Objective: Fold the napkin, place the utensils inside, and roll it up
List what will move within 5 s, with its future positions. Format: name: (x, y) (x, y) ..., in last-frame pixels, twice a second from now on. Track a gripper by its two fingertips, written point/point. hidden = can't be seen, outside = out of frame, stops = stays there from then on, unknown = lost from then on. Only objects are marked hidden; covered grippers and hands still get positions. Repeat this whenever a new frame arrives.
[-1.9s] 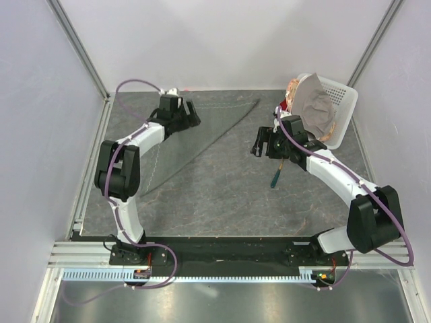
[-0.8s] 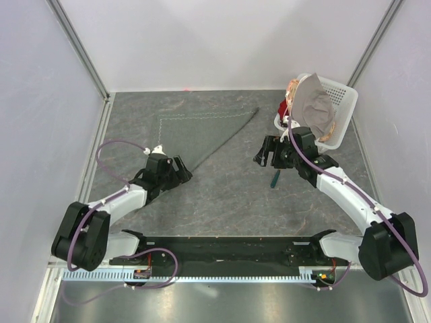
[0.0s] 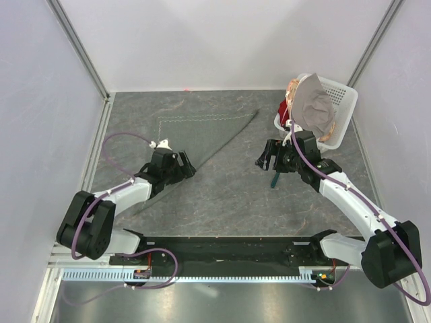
grey-green cloth napkin: (185, 148) (189, 155) (188, 157) (188, 158) (188, 158) (188, 158) (188, 158) (186, 156) (185, 154) stops
robot's left gripper: (178, 176)/(195, 170) (185, 187)/(201, 183) (185, 161)/(204, 157) (160, 128)/(168, 126) (154, 133)/(159, 132) (156, 134)/(159, 134) (158, 134)/(158, 134) (156, 131)/(156, 131) (154, 123)/(154, 123) (149, 124)/(149, 124) (150, 127)/(151, 127)

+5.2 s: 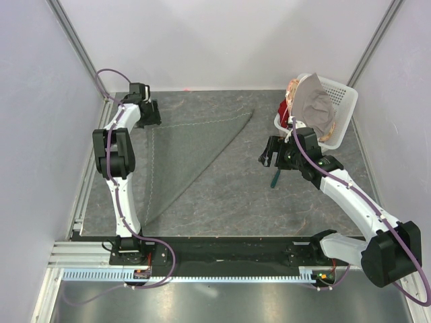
gold utensils with green handles: (279, 168) (279, 168) (279, 167) (263, 162) (218, 151) (201, 154) (199, 157) (199, 159) stops
robot's left gripper: (145, 127)/(159, 124) (153, 108)/(172, 107) (170, 139)/(190, 138) (170, 136)/(190, 135) (171, 135)/(191, 134) (170, 134)/(190, 133) (169, 134)/(189, 133) (169, 134)/(189, 133) (169, 134)/(189, 133) (166, 132)/(187, 130) (167, 131)/(187, 130)
robot's right gripper: (260, 159)/(278, 161) (269, 170)/(287, 173) (271, 178)/(281, 180) (271, 177)/(271, 177) (216, 164)/(216, 164) (193, 164)/(193, 164) (194, 167)/(194, 167) (194, 169)/(194, 169) (189, 166)/(194, 170) (196, 149)/(203, 154) (231, 142)/(237, 146)

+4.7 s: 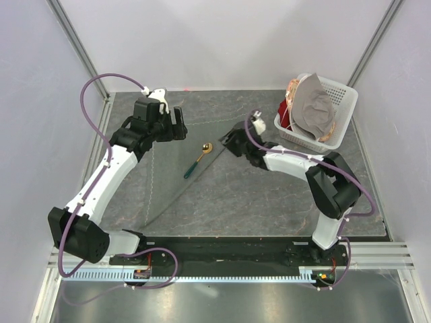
grey-green cloth napkin: (183, 154) (183, 154) (183, 154) (183, 154) (183, 155) (180, 168) (182, 171) stops
gold utensils with green handles: (198, 160) (198, 160) (198, 160) (198, 160) (198, 161) (195, 174) (193, 179) stops
robot's right gripper: (220, 140)/(226, 145) (229, 144)/(234, 148) (229, 142)/(232, 145) (228, 142)/(229, 143) (230, 147)/(230, 147) (223, 172)/(223, 172) (233, 177)/(239, 181) (270, 161)/(278, 170) (271, 161)/(278, 169) (272, 161)/(278, 168) (274, 163)/(276, 165)

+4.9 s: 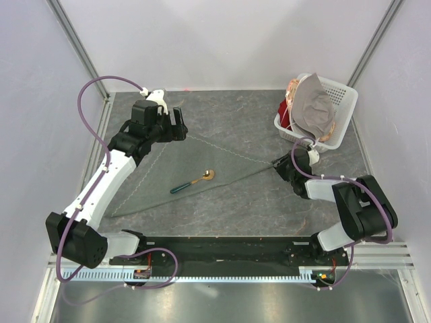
grey-green cloth napkin: (184, 172) (184, 172) (184, 172) (181, 172) (178, 172) (172, 173) (169, 174) (170, 174) stops
robot's right gripper: (273, 162)/(277, 167) (276, 164)/(276, 165) (276, 164)/(276, 164) (262, 156)/(262, 156) (214, 160)/(214, 160) (183, 180)/(183, 180) (176, 186)/(176, 186) (172, 184)/(181, 182) (216, 162)/(224, 161) (217, 177)/(221, 177) (219, 179)/(219, 179)

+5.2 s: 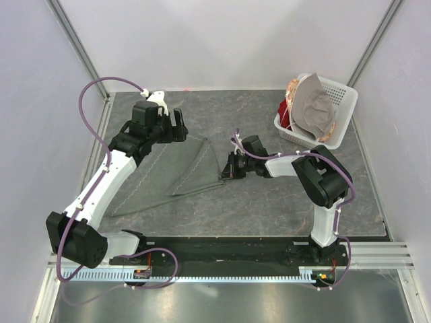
grey-green cloth napkin: (173, 174) (204, 173) (217, 173) stops
gold utensils with green handles: hidden (225, 184) (233, 185) (234, 186) hidden hidden hidden hidden hidden hidden hidden
robot's left gripper: (167, 132)/(187, 131) (168, 132)/(188, 131) (176, 136)/(195, 136) (147, 168)/(164, 157) (134, 193)/(151, 177) (135, 199)/(150, 182) (137, 203)/(152, 185) (144, 211)/(157, 193) (148, 214)/(158, 199) (146, 214)/(153, 201) (147, 214)/(152, 204)
robot's right gripper: (220, 178)/(220, 178) (252, 177)/(252, 177) (266, 180)/(274, 182) (223, 188)/(231, 182) (216, 202)/(222, 193) (219, 203)/(224, 195) (222, 196)/(222, 196) (216, 194)/(218, 191) (211, 192)/(219, 183) (223, 174)/(233, 168) (227, 170)/(236, 164)

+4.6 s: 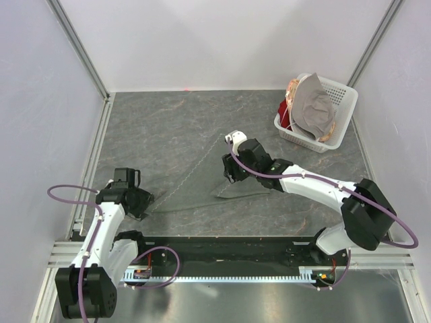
grey-green cloth napkin: (218, 173) (218, 173) (218, 173) (218, 173) (220, 172) (221, 171) (223, 169) (224, 168) (227, 167) (232, 166) (235, 167)
robot's left gripper: (146, 213)/(152, 201) (147, 214)/(152, 205) (148, 215)/(152, 208) (150, 210)/(150, 210) (150, 193)/(150, 193) (158, 172)/(158, 172) (164, 169)/(164, 169) (168, 166)/(168, 166) (183, 161)/(183, 161) (216, 156)/(216, 156) (247, 164)/(247, 164)
robot's right gripper: (225, 174)/(234, 168) (227, 169)/(237, 164) (230, 166)/(239, 161) (231, 163)/(241, 159) (232, 168)/(240, 164) (225, 183)/(227, 182) (215, 191)/(216, 190) (213, 194)/(214, 193) (211, 194)/(218, 190) (254, 157)/(270, 157) (264, 165)/(279, 168)

